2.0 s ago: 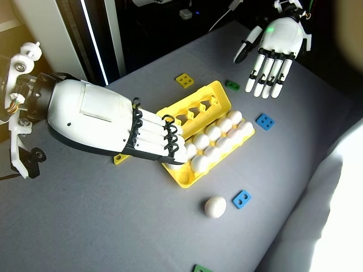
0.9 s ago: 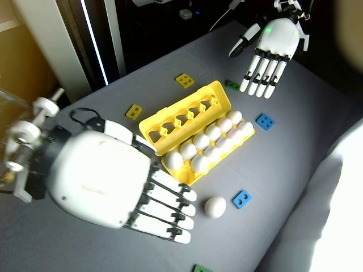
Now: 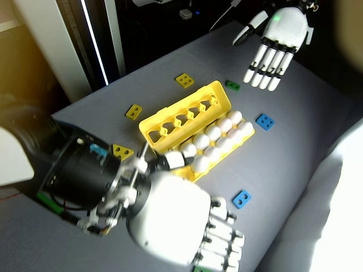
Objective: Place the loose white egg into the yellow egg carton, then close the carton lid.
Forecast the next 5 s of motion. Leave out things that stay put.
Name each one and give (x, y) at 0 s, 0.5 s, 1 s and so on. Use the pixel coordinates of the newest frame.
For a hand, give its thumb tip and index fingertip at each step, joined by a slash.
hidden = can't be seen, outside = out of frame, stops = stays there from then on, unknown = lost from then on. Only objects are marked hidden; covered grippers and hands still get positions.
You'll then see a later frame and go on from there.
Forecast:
left robot hand: (193, 160)/(235, 219) (189, 186)/(230, 237) (204, 189)/(243, 232) (211, 192)/(247, 230) (215, 195)/(248, 227) (214, 197)/(240, 223) (213, 198)/(231, 218) (212, 199)/(226, 215) (210, 199)/(224, 214) (203, 192)/(218, 206) (186, 175)/(204, 188)
right robot hand: (234, 45)/(246, 82) (233, 42)/(244, 79) (237, 52)/(249, 88) (234, 52)/(243, 87) (233, 50)/(241, 86) (233, 51)/(239, 86) stops

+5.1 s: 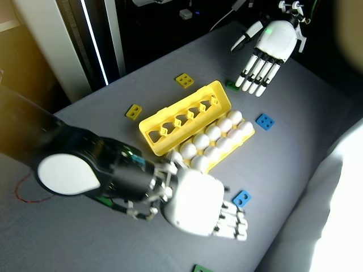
left robot hand: (183, 172)/(201, 185) (176, 168)/(195, 179) (176, 168)/(195, 179) (176, 167)/(196, 178) (175, 162)/(206, 175) (173, 147)/(223, 176) (154, 127)/(210, 157) (123, 104)/(178, 126) (111, 97)/(169, 121) (105, 95)/(165, 122) (102, 93)/(163, 121)
right robot hand: (231, 51)/(237, 86) (230, 50)/(236, 86) (230, 50)/(237, 86) (230, 50)/(237, 86) (231, 50)/(237, 86) (231, 50)/(237, 86) (227, 49)/(231, 84) (220, 47)/(223, 83) (214, 47)/(215, 83) (207, 48)/(208, 84) (202, 49)/(201, 85)

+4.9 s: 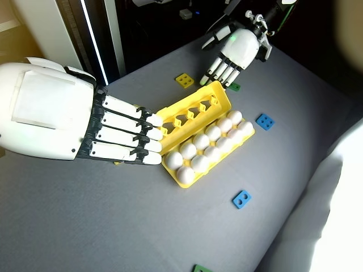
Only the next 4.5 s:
yellow egg carton: (196, 134) (196, 134) (197, 133) (204, 141) (209, 147) stops
left robot hand: (102, 92)/(163, 121) (101, 94)/(162, 122) (101, 95)/(162, 122) (102, 99)/(161, 126) (102, 102)/(160, 128) (104, 100)/(161, 126) (103, 99)/(161, 124) (102, 96)/(159, 121) stops
right robot hand: (202, 49)/(201, 84) (199, 50)/(198, 86) (199, 50)/(199, 87) (208, 57)/(212, 94) (214, 63)/(223, 100) (217, 61)/(227, 97) (231, 44)/(241, 78) (237, 22)/(248, 52) (228, 26)/(236, 59) (229, 28)/(239, 61)

